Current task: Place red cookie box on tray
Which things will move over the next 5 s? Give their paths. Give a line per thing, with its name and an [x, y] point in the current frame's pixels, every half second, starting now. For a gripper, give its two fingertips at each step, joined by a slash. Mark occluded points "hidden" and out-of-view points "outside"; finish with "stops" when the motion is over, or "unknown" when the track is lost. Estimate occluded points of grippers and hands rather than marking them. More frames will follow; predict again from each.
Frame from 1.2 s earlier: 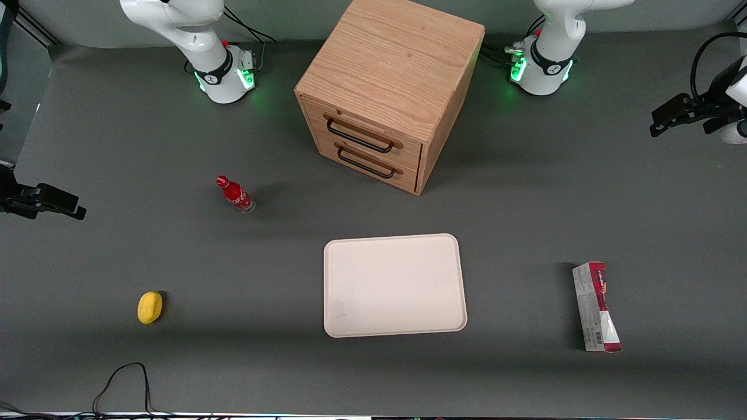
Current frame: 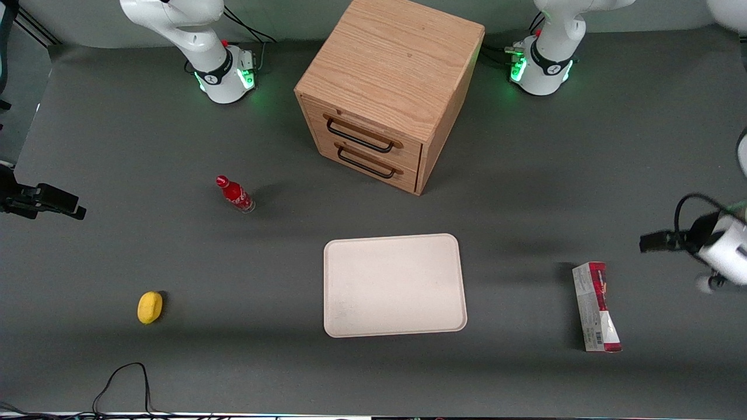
red cookie box: [596, 306] [596, 306] [596, 306] [596, 306] [595, 295] [594, 282] [498, 270] [447, 271] stops
gripper: [642, 251]/[688, 251] [594, 307]/[634, 304] [575, 331]/[609, 329] [591, 331]/[605, 330] [595, 323]/[610, 321] [588, 310]/[605, 310] [477, 294]/[493, 293] [432, 300]/[445, 299] [434, 297]/[451, 295] [484, 306]/[523, 299] [640, 242]/[687, 236]

